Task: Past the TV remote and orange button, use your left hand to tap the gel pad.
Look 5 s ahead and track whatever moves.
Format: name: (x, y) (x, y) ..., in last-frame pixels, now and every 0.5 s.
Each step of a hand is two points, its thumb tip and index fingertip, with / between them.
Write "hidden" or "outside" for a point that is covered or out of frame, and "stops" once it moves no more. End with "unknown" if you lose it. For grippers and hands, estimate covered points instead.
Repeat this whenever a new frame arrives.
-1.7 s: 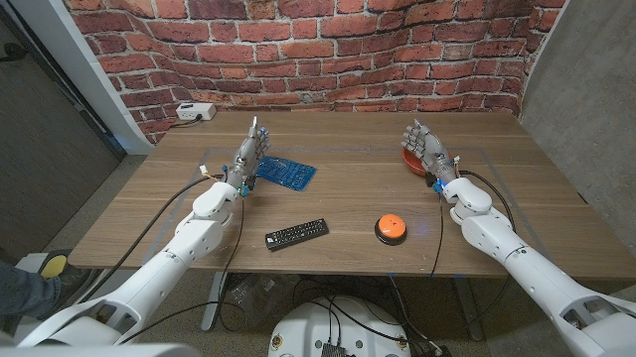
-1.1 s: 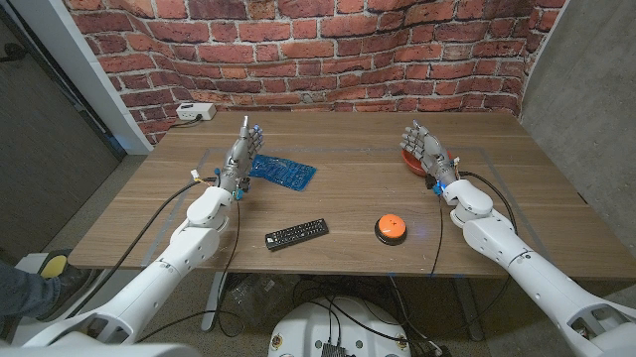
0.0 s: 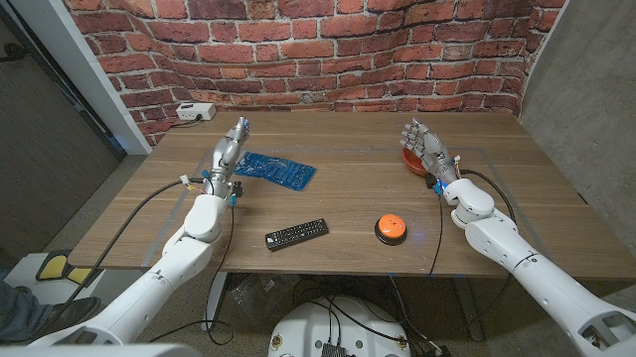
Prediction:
left robot hand: (241, 118)/(246, 121) (246, 122)/(244, 121) (251, 126)/(242, 122) (257, 130)/(241, 123) (264, 138)/(246, 129) (268, 143)/(250, 133) (269, 150)/(254, 141) (270, 156)/(253, 149) (274, 160)/(255, 153) (277, 163)/(256, 156) (277, 167)/(256, 159)

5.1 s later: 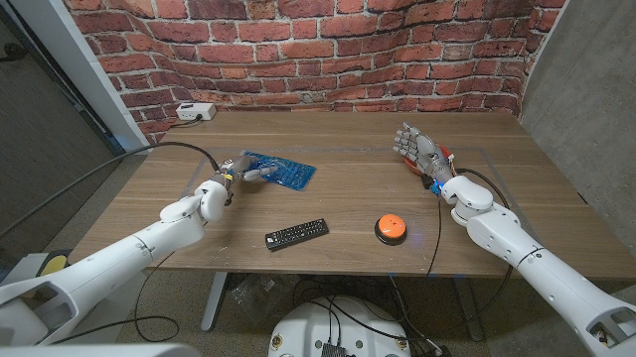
left robot hand: (277, 168)/(256, 160) (278, 171)/(257, 161) (279, 170)/(259, 161) (281, 170)/(261, 161) (283, 171)/(263, 161) (282, 172)/(261, 162) (281, 173)/(259, 163) (280, 166)/(259, 158) (279, 158)/(263, 151) (276, 149)/(261, 143) (270, 140)/(256, 137)

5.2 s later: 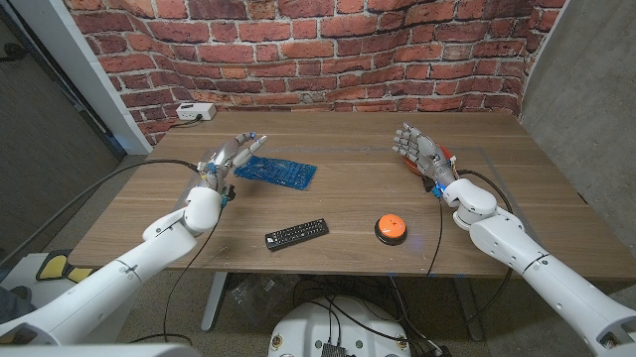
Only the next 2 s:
left robot hand: (266, 137)/(254, 135) (260, 131)/(255, 133) (255, 125)/(256, 131) (251, 120)/(257, 126) (247, 117)/(259, 125)
right robot hand: (404, 123)/(396, 132) (406, 122)/(397, 129) (409, 120)/(400, 127) (414, 119)/(403, 126) (418, 119)/(406, 125)

